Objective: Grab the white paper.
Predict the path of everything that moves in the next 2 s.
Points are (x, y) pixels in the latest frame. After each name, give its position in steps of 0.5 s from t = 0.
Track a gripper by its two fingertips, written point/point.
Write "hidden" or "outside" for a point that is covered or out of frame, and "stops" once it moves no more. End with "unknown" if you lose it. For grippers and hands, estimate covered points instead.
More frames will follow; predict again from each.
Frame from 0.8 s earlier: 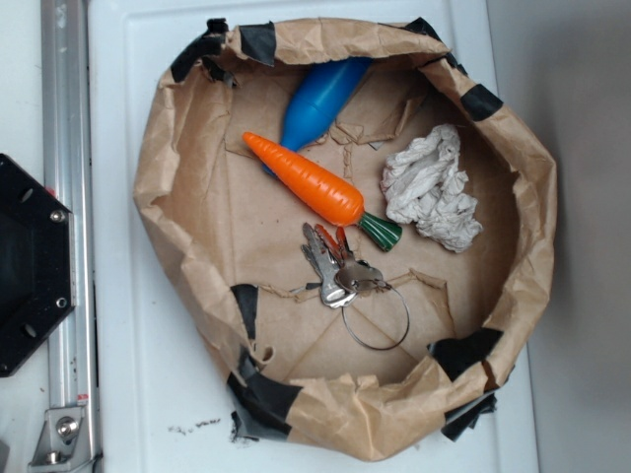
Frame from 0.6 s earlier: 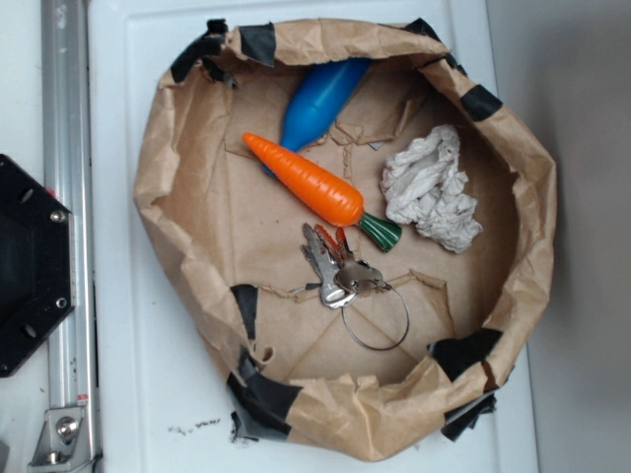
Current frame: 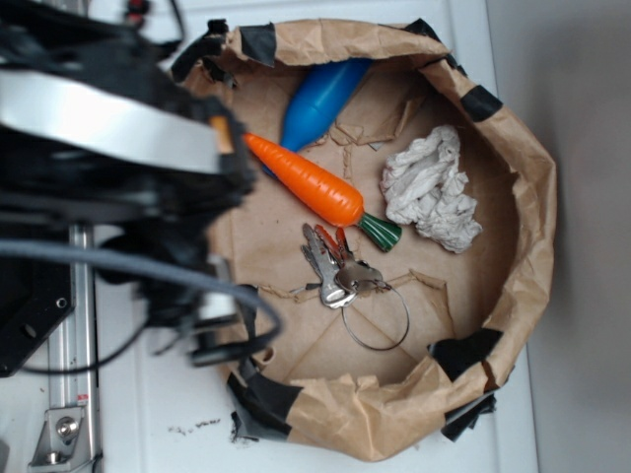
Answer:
crumpled white paper: (432, 189) (433, 189) (440, 186) (446, 184) (453, 181)
robot's right gripper: (176, 139)/(206, 262) (349, 139)/(391, 232) (402, 125)/(432, 209) (419, 133)/(441, 195) (406, 147)/(424, 198)

